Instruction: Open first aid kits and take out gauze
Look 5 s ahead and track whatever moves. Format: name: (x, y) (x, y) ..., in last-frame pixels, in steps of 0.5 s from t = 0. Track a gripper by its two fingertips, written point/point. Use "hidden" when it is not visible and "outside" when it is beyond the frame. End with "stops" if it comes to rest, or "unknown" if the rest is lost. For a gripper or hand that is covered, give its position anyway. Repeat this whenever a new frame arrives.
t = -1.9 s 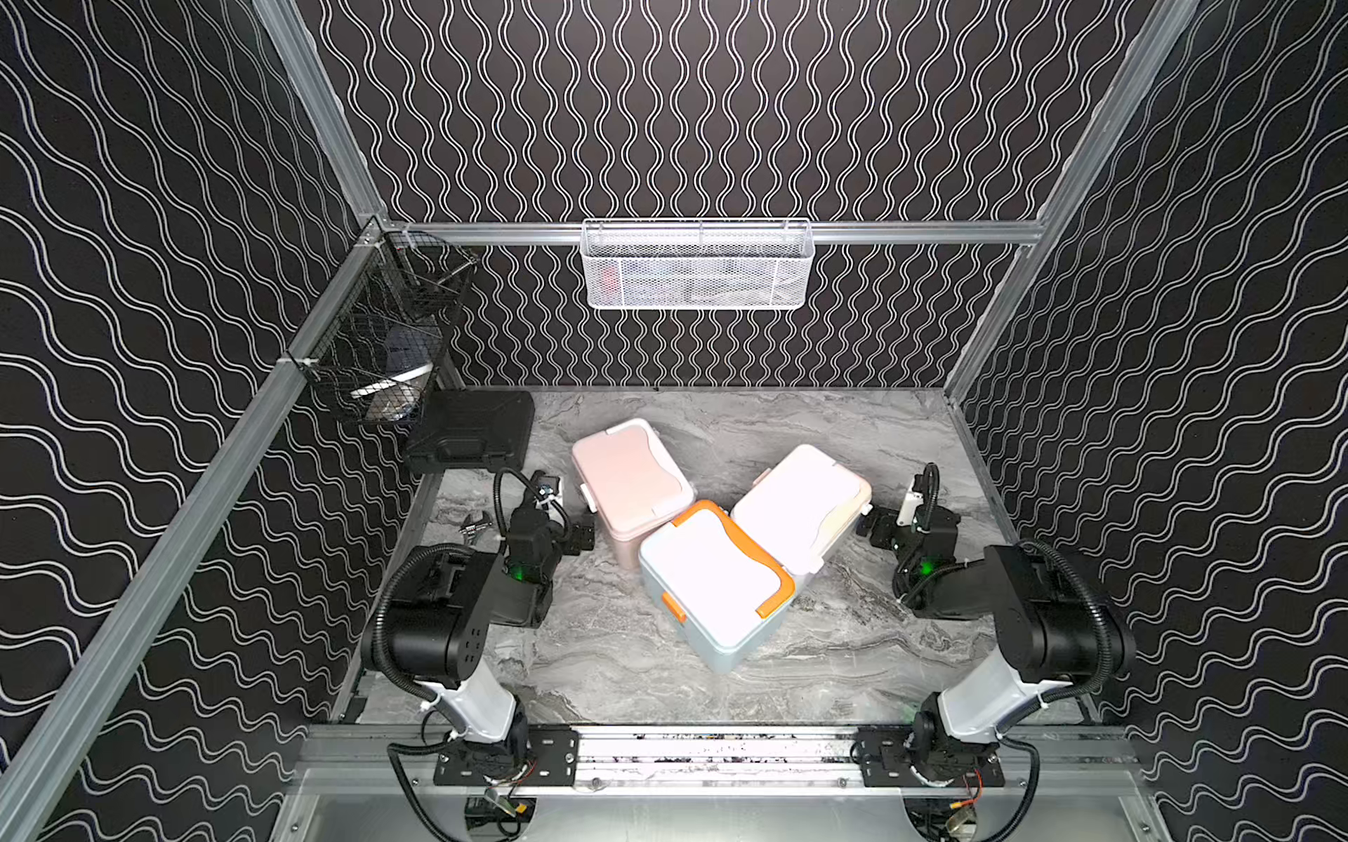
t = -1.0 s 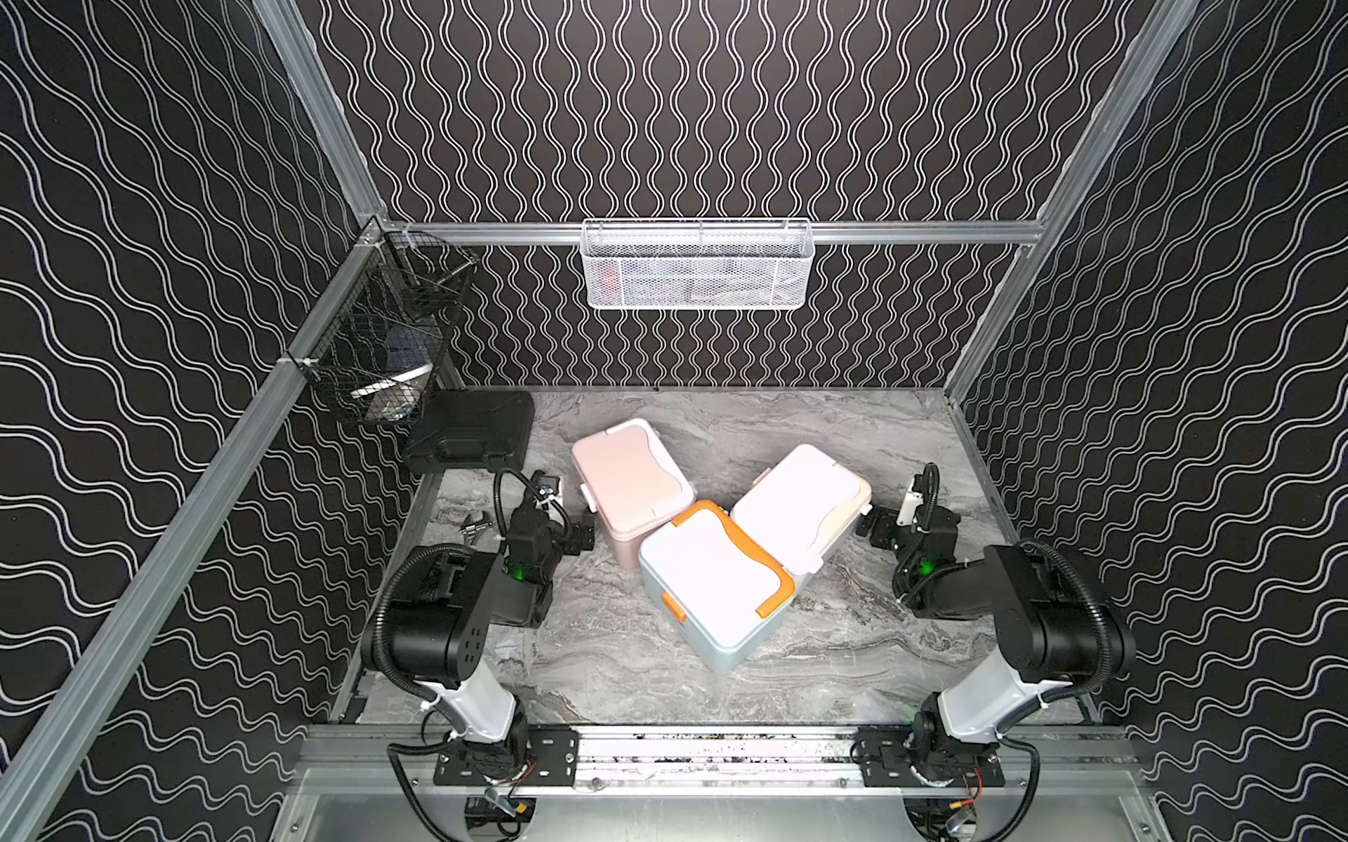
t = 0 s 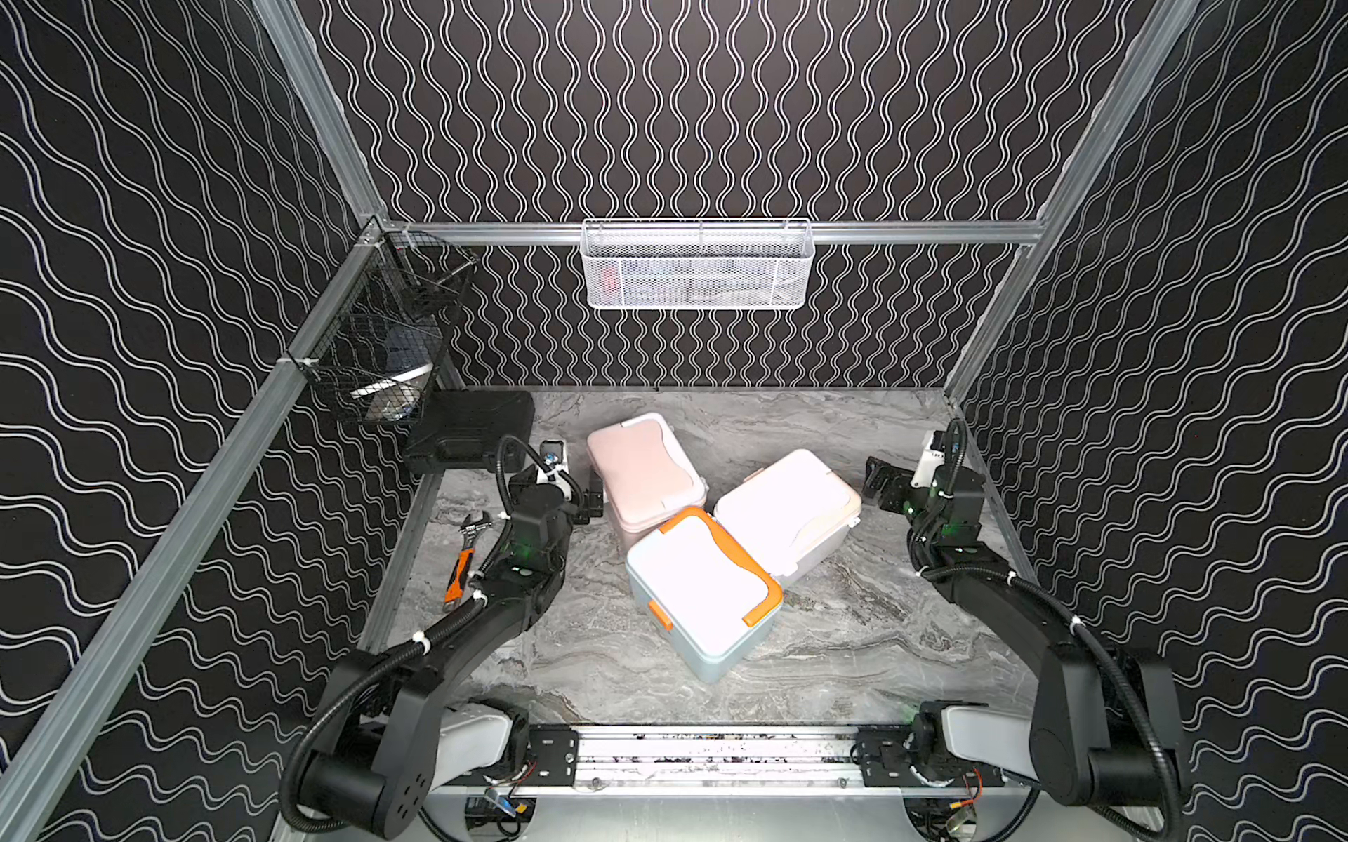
blue kit with orange handle: (706, 594) (706, 594) (706, 594) (706, 594) (706, 594) (706, 594) (706, 594) (754, 567) (767, 552) (765, 549) (801, 522)
white kit with peach handle: (788, 520) (788, 520) (788, 520) (788, 520) (792, 517) (853, 494) (893, 480) stops
robot's left gripper: (536, 468)/(592, 469) (549, 476)/(605, 469) (584, 550)/(626, 534) (580, 598)/(619, 578) (588, 618)/(625, 596) (594, 613)/(631, 592) (630, 616)/(665, 598) (727, 608)/(775, 605) (715, 575)/(760, 571) (614, 545)/(666, 538) (551, 492)/(598, 467)
robot's right gripper: (870, 460)/(920, 473) (862, 460)/(903, 481) (804, 496)/(835, 515) (712, 518)/(748, 517) (684, 523)/(715, 524) (788, 515)/(823, 524) (780, 492)/(822, 506) (780, 492)/(822, 504) (778, 495)/(820, 507) (675, 581)/(715, 572) (681, 540)/(723, 543)

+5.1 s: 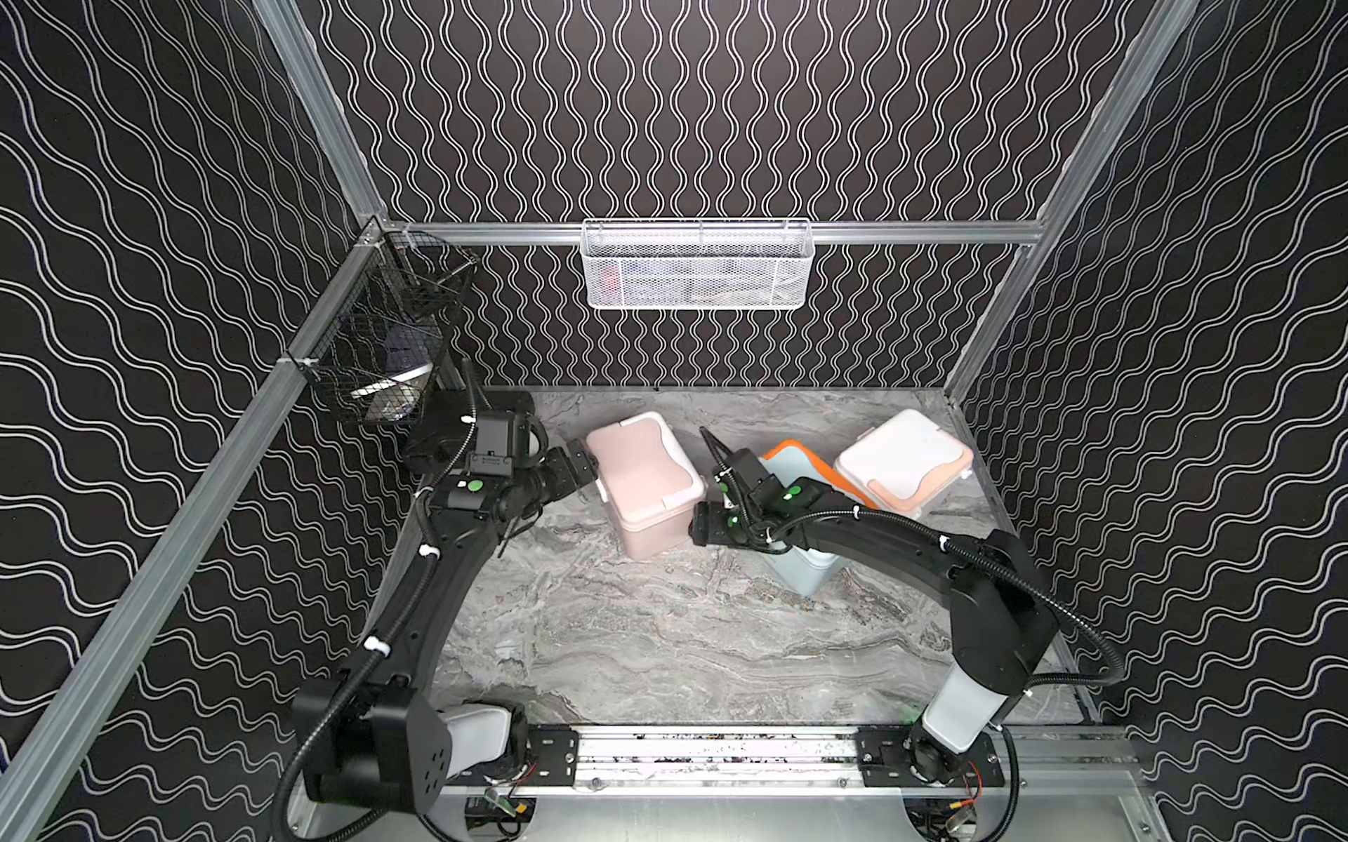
pink first aid kit: (647, 486) (647, 486) (645, 487) (655, 501) (695, 537) (746, 567) (750, 575) stops
blue kit with orange handle: (807, 518) (864, 503) stops
white kit with peach handle: (901, 476) (950, 455) stops
robot's left gripper: (551, 487)/(597, 461) (558, 476)/(600, 449) (575, 481)/(607, 452) (606, 503)/(637, 476) (656, 548)/(696, 532) (701, 598)/(742, 589) (671, 600)/(703, 585) (692, 585)/(705, 565) (694, 580)/(702, 560) (685, 571)/(690, 558) (647, 580)/(681, 564)
robot's right gripper: (691, 530)/(732, 535) (749, 483)/(789, 499) (678, 456)/(713, 468) (655, 480)/(686, 488) (700, 538)/(737, 545) (744, 555)/(793, 563) (762, 557)/(812, 560) (739, 564)/(768, 560) (719, 569)/(742, 566) (712, 556)/(735, 554) (750, 556)/(789, 553)

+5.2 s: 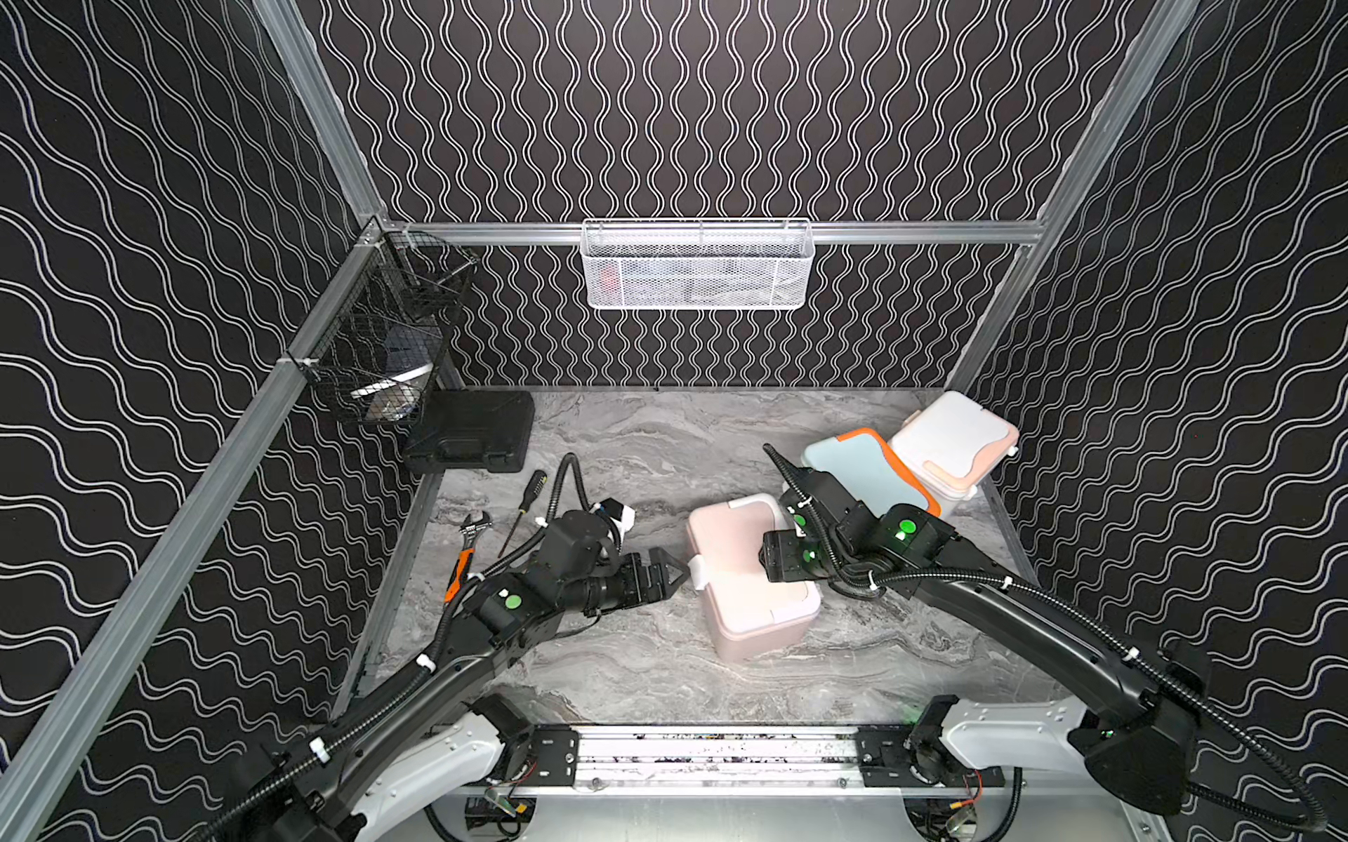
pink first aid kit: (754, 577) (754, 577) (754, 577) (754, 577) (749, 578) (731, 585) (724, 587) (725, 586) (729, 583) (734, 578) (748, 576)
robot's left gripper: (646, 584)/(689, 572) (669, 581)/(721, 581) (637, 602)/(687, 600) (622, 600)/(662, 596) (678, 583)/(715, 579) (647, 568)/(686, 558) (662, 584)/(696, 572) (669, 581)/(702, 569) (681, 577)/(710, 561) (710, 549)/(735, 532) (802, 520)/(835, 509)
robot's right gripper: (761, 556)/(804, 553) (764, 567)/(806, 565) (762, 563)/(803, 561) (773, 556)/(814, 556) (767, 562)/(794, 565) (758, 572)/(790, 577) (751, 581)/(776, 584) (748, 581)/(776, 585) (744, 578)/(777, 582) (768, 536)/(816, 543) (822, 504)/(874, 516)

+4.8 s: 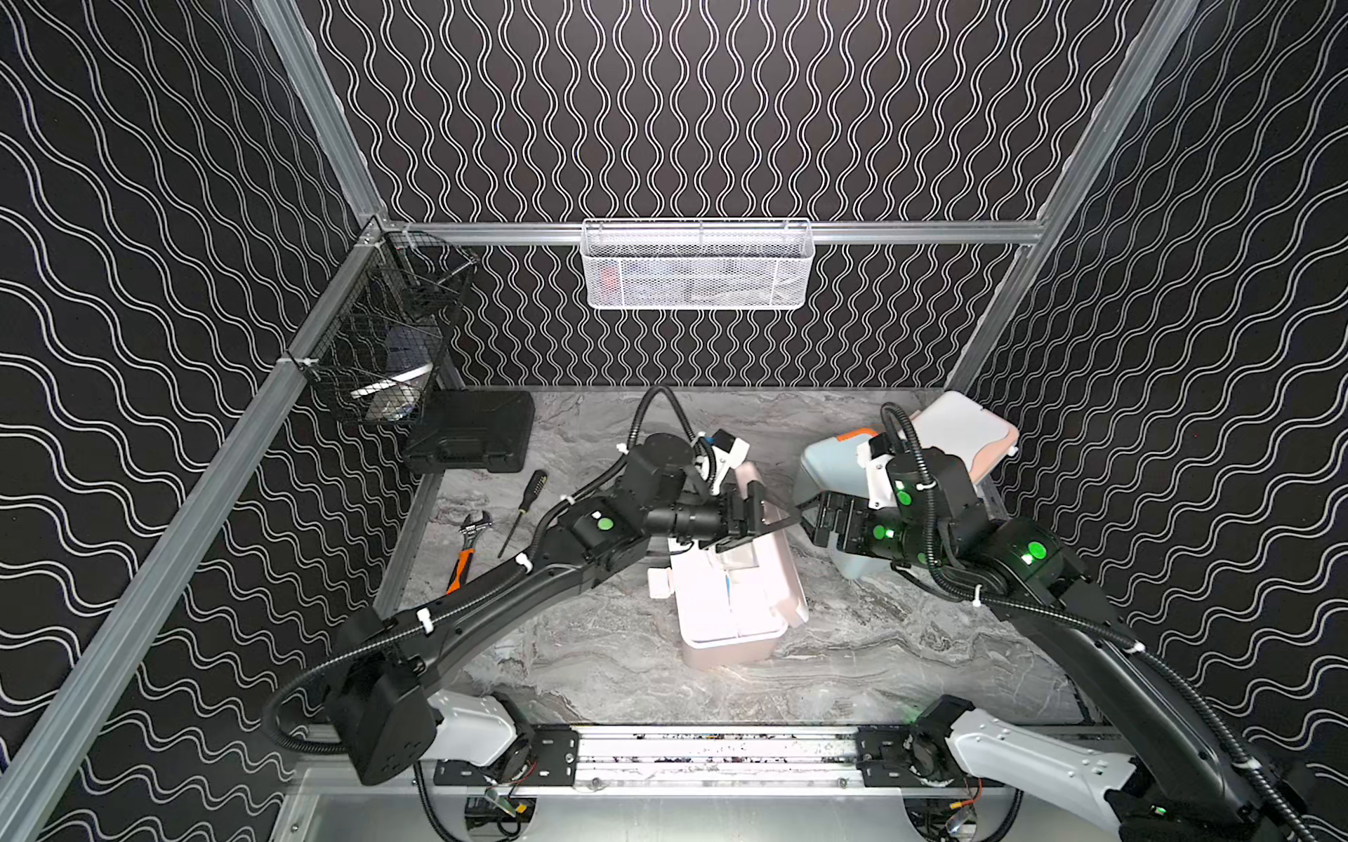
pink first aid kit: (739, 573) (760, 581) (768, 578) stops
white gauze packet: (739, 545) (739, 545) (739, 545) (739, 545) (739, 545) (732, 531) (687, 509) (629, 486) (579, 466) (575, 476) (577, 478)
robot's left gripper: (770, 529)/(799, 516) (829, 519)/(871, 511) (749, 505)/(798, 505) (686, 535)/(726, 535) (699, 539)/(724, 537) (717, 535)/(718, 535) (684, 483)/(686, 482) (598, 433)/(600, 433) (566, 454)/(568, 454) (557, 470)/(559, 469) (549, 480)/(561, 475)
robot's right gripper: (797, 511)/(848, 521) (845, 502)/(900, 518) (826, 525)/(878, 534) (846, 517)/(907, 528) (796, 548)/(836, 550) (778, 561)/(824, 564) (778, 552)/(825, 555) (778, 550)/(827, 553) (783, 553)/(833, 556) (781, 557)/(830, 562) (775, 556)/(823, 562)

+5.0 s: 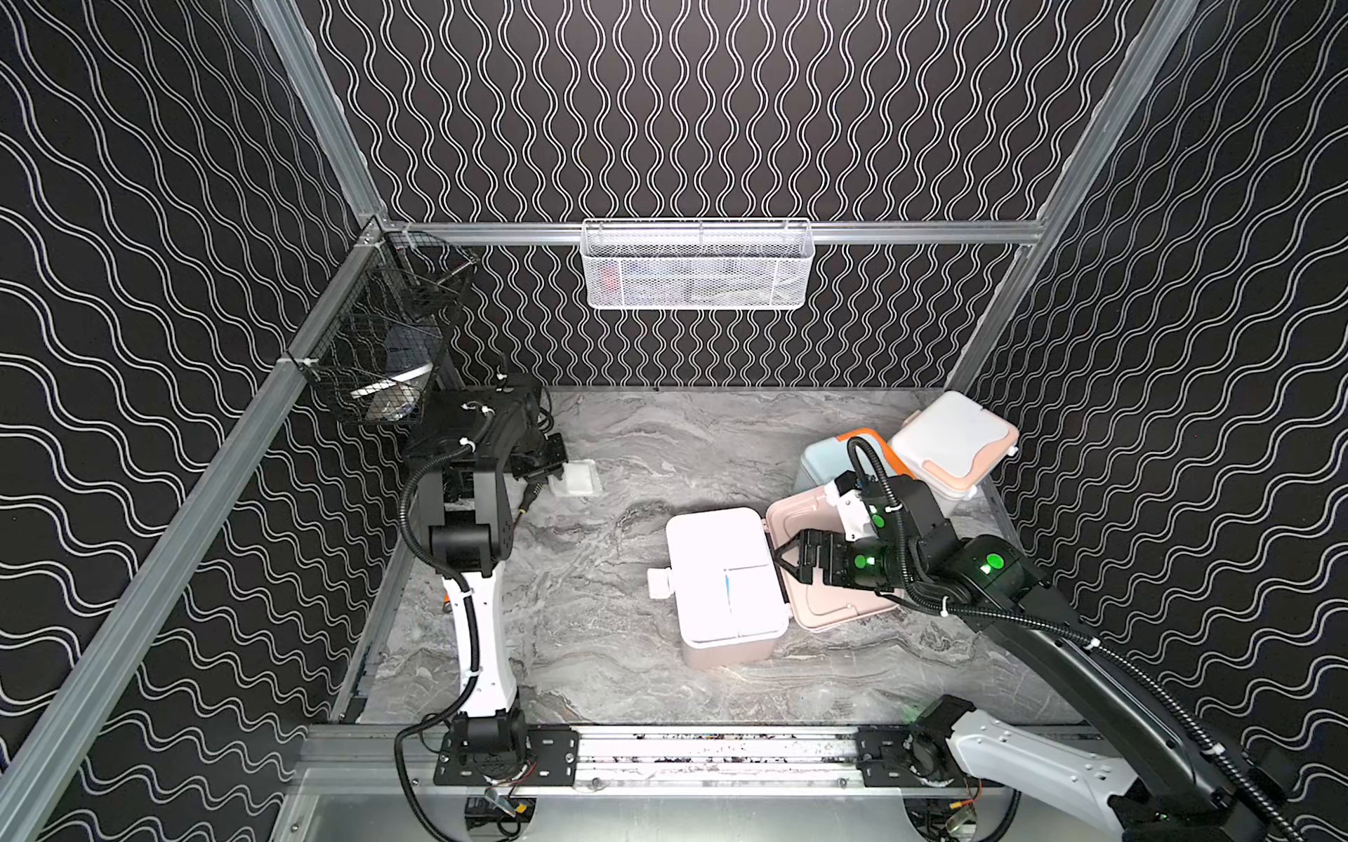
white gauze packet: (750, 594) (750, 594) (750, 594) hidden hidden hidden hidden (672, 516) (599, 512) (572, 515) (575, 521)
robot's left gripper: (549, 480)/(561, 475) (534, 460)/(583, 441) (654, 511)/(712, 503) (708, 590)/(755, 594) (716, 604)/(750, 607) (732, 605)/(737, 605) (727, 578)/(730, 578) (662, 516)/(664, 516) (579, 502)/(581, 501) (557, 505)/(559, 504) (556, 518)/(558, 517)
robot's right gripper: (775, 556)/(823, 562) (775, 549)/(823, 556) (794, 531)/(848, 542) (806, 533)/(861, 548) (810, 542)/(865, 555) (808, 545)/(863, 559) (806, 542)/(860, 554) (766, 547)/(809, 552) (704, 560)/(748, 553) (704, 555)/(751, 546) (714, 558)/(763, 549)

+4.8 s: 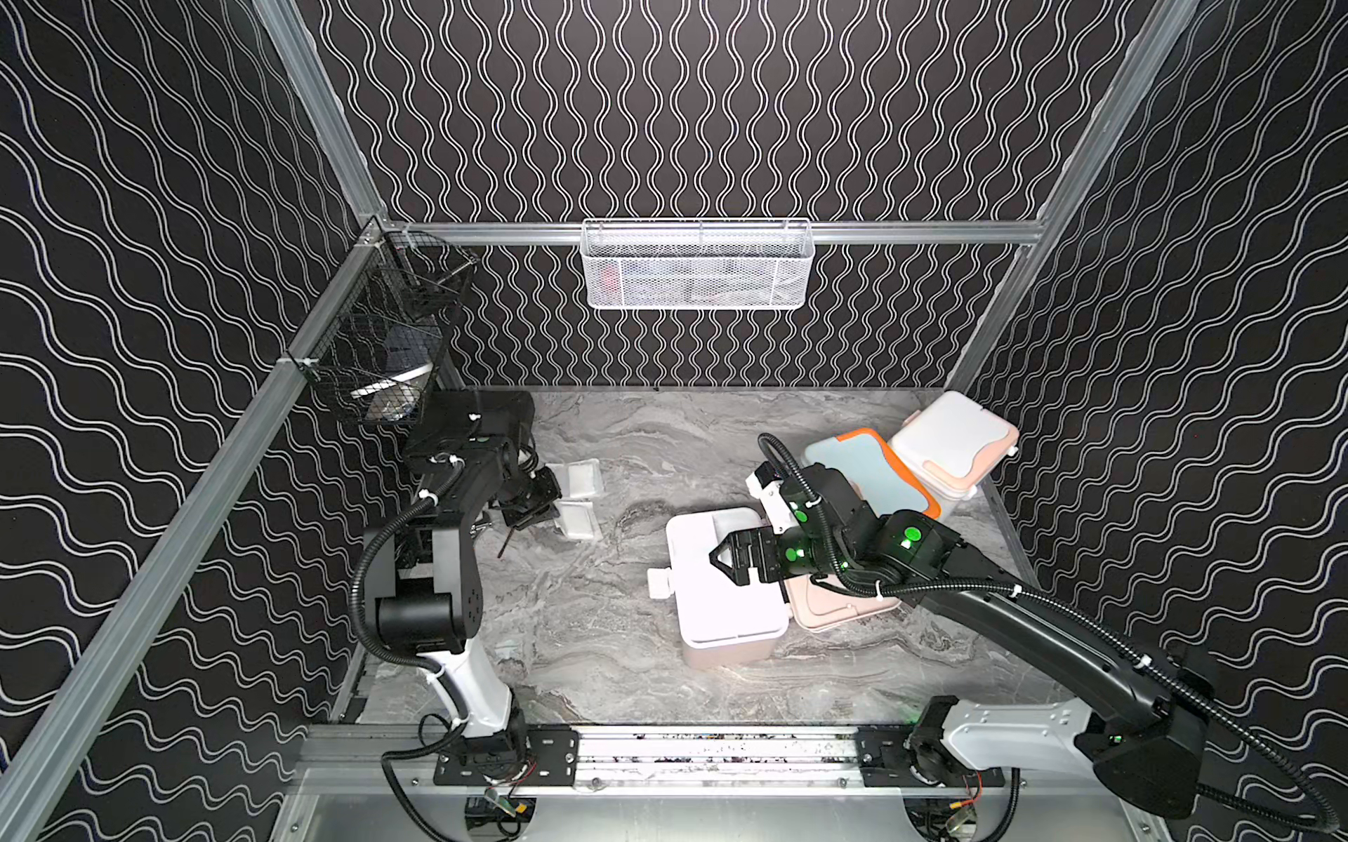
white inner tray: (727, 577) (727, 577) (727, 577) (727, 577) (727, 577) (727, 577) (723, 575) (722, 576) (726, 575) (729, 564) (793, 540)
robot's left gripper: (556, 513)/(558, 512) (550, 524)/(557, 520) (534, 502)/(581, 481) (584, 521)/(631, 506) (609, 563)/(641, 545) (621, 578)/(649, 559) (630, 586)/(658, 569) (637, 595)/(667, 580) (640, 599)/(671, 585) (640, 592)/(672, 579) (634, 548)/(667, 545)
robot's right gripper: (712, 558)/(761, 549) (716, 558)/(766, 550) (719, 558)/(767, 550) (715, 550)/(759, 542) (701, 545)/(733, 540) (708, 548)/(724, 545) (713, 536)/(715, 536) (714, 532)/(715, 532) (718, 526)/(719, 526) (719, 515)/(720, 515) (752, 475)/(754, 475)

